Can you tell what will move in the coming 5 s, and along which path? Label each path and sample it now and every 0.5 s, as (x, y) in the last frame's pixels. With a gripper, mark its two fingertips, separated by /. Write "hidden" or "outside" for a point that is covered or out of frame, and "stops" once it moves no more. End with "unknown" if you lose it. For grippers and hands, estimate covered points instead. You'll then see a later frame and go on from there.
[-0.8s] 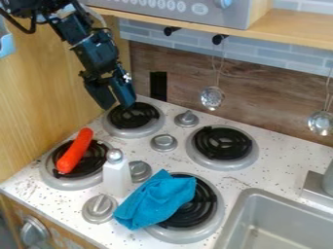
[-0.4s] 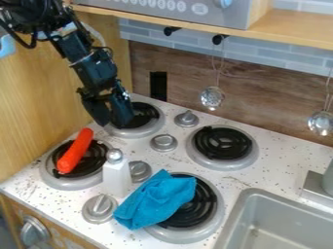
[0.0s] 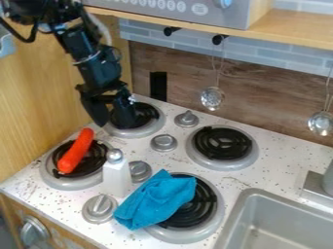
white salt shaker with silver cap: (117, 175) (117, 175) (117, 175) (117, 175) (117, 175) (117, 175) (117, 173) (150, 149) (201, 132) (242, 143) (273, 148)
black robot gripper: (101, 125)/(127, 127) (101, 134)/(128, 141) (96, 143)/(122, 155) (93, 152)/(118, 165) (97, 159)/(121, 173) (101, 166)/(124, 180) (102, 167)/(120, 178) (134, 142)/(154, 153) (185, 124)/(206, 134) (225, 136)/(247, 146) (258, 140)/(278, 151)

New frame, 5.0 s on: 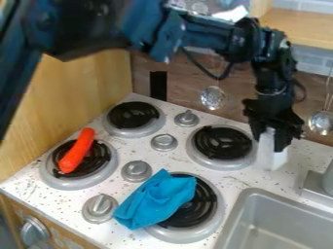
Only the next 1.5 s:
white salt shaker with silver cap: (273, 148) (273, 152) (274, 156) (274, 159)
black robot gripper: (258, 140)/(278, 151) (252, 137)/(275, 151) (246, 134)/(272, 150) (241, 131)/(270, 150)

